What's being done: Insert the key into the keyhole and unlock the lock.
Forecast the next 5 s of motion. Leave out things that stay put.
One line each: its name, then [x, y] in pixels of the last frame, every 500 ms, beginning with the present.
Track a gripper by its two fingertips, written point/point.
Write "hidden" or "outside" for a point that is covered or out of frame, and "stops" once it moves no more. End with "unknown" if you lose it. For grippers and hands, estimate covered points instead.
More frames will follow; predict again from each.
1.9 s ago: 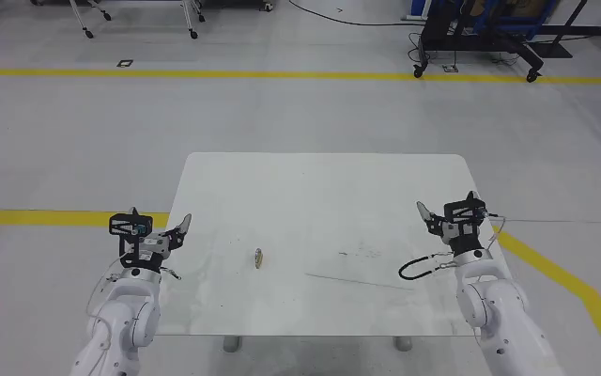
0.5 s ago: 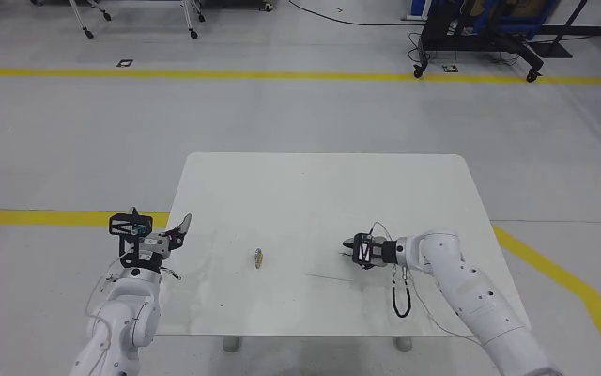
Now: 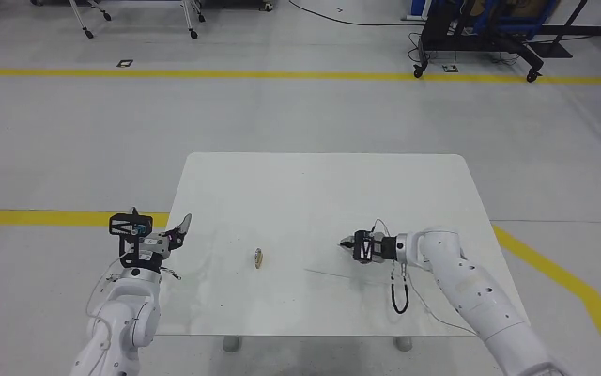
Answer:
small silver key: [344, 246] [345, 235] [343, 229] [340, 229] [339, 228] [338, 220] [337, 218] [336, 215] [334, 219] [333, 223] [333, 224]
robot's left gripper: [135, 208]/[195, 215] [135, 208]/[195, 215] [135, 208]/[195, 215] [135, 208]/[195, 215] [153, 200]/[213, 214] [193, 194]/[248, 220] [294, 216]/[295, 262] [312, 210]/[305, 228] [327, 225]/[326, 234] [330, 226]/[330, 235] [332, 231]/[332, 233]
robot's right gripper: [340, 246]/[340, 245] [344, 234]/[344, 233] [342, 227]/[342, 227] [340, 229]/[340, 228] [339, 225]/[339, 225] [338, 220]/[338, 219] [330, 215]/[331, 214] [339, 212]/[339, 211] [337, 217]/[337, 217] [334, 220]/[334, 220] [333, 222]/[333, 222]

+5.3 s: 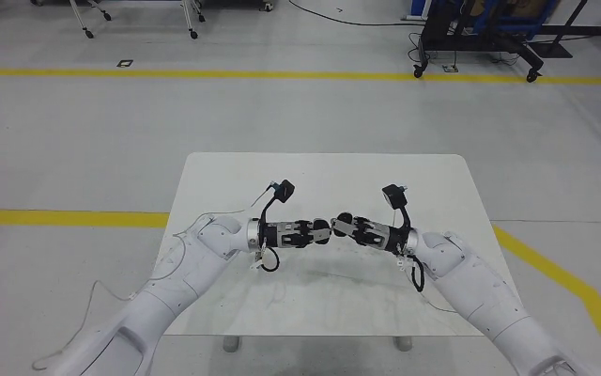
small silver key: [332, 226] [332, 224] [331, 227] [329, 228] [328, 232] [324, 239] [323, 244] [323, 246] [323, 246] [328, 242] [338, 234]
robot's left gripper: [333, 232]/[333, 233] [330, 227]/[330, 227] [331, 229]/[331, 229] [332, 231]/[332, 231] [327, 229]/[327, 229] [323, 246]/[323, 246] [322, 249]/[322, 249] [325, 250]/[325, 251] [324, 247]/[324, 247] [322, 237]/[323, 243] [282, 202]/[286, 224]
robot's right gripper: [333, 222]/[333, 221] [335, 222]/[335, 222] [333, 223]/[333, 223] [332, 225]/[332, 224] [336, 235]/[334, 220] [339, 247]/[340, 223] [329, 247]/[331, 233] [326, 248]/[328, 239] [326, 244]/[326, 244] [326, 243]/[326, 243] [344, 233]/[344, 233]

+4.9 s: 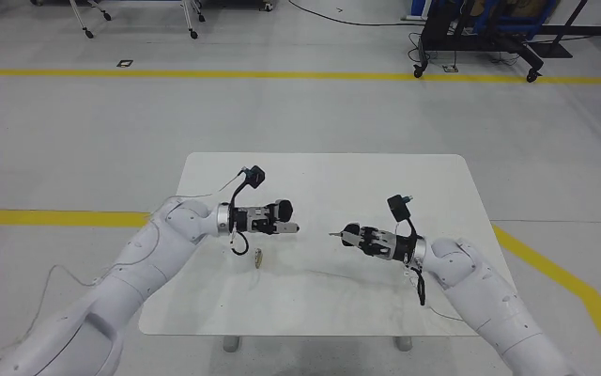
brass padlock: [258, 258] [258, 258] [258, 258] [258, 258] [258, 258] [259, 257] [261, 256] [262, 254] [265, 251] [269, 241] [272, 232]
robot's left gripper: [293, 209]/[297, 229] [275, 197]/[284, 219] [235, 230]/[271, 270] [236, 244]/[267, 272] [248, 247]/[266, 265] [258, 250]/[273, 266] [258, 254]/[265, 261] [261, 254]/[262, 255] [265, 251]/[266, 252] [270, 236]/[271, 237] [274, 232]/[274, 233]

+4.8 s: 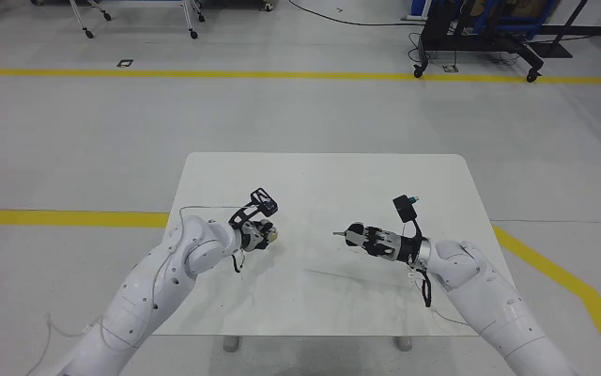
small silver key: [341, 233] [341, 233] [341, 232] [341, 229] [341, 227] [341, 228] [341, 228] [341, 228] [340, 228] [335, 230] [343, 215]
brass padlock: [271, 235] [276, 227] [287, 220] [287, 217] [288, 218] [291, 222] [291, 225] [291, 227] [293, 227] [300, 219] [307, 213]
robot's left gripper: [273, 232]/[274, 233] [276, 225]/[277, 226] [286, 214]/[287, 215] [297, 203]/[297, 204] [296, 209]/[297, 210] [296, 217]/[297, 219] [294, 219]/[294, 220] [295, 220]/[296, 220] [296, 218]/[297, 218] [305, 209]/[306, 209] [313, 202]/[313, 202]
robot's right gripper: [345, 233]/[345, 233] [345, 233]/[345, 233] [345, 233]/[345, 233] [343, 230]/[343, 230] [346, 227]/[346, 227] [345, 228]/[345, 227] [344, 228]/[344, 228] [345, 229]/[345, 229] [345, 230]/[345, 229] [339, 229]/[339, 229] [347, 215]/[347, 215]

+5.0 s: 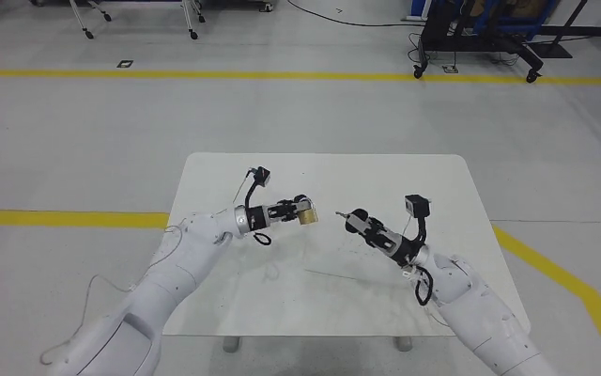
small silver key: [343, 215] [352, 208] [350, 214] [347, 220] [344, 221] [343, 219] [342, 223] [340, 228] stops
brass padlock: [307, 213] [297, 212] [310, 205] [318, 200] [318, 200] [320, 203] [325, 211] [330, 218] stops
robot's left gripper: [313, 202]/[313, 202] [305, 202]/[305, 201] [312, 197]/[312, 197] [324, 192]/[324, 192] [324, 192]/[324, 192] [324, 192]/[324, 192] [328, 203]/[328, 202] [336, 213]/[336, 212] stops
robot's right gripper: [347, 215]/[347, 215] [357, 208]/[357, 208] [353, 208]/[353, 208] [347, 225]/[347, 226] [346, 218]/[346, 218] [342, 225]/[342, 225] [336, 226]/[336, 226] [336, 226]/[336, 226] [349, 230]/[349, 230] [342, 236]/[342, 236] [344, 232]/[344, 232]

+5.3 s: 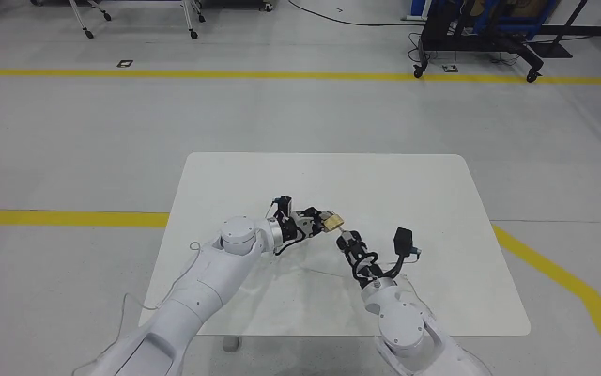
robot's right gripper: [344, 231]/[344, 231] [340, 230]/[340, 230] [342, 219]/[349, 242] [342, 217]/[346, 249] [349, 224]/[343, 239] [339, 220]/[339, 220] [340, 221]/[340, 221] [356, 218]/[344, 234] [346, 217]/[340, 228] [344, 223]/[343, 223] [345, 223]/[342, 228]

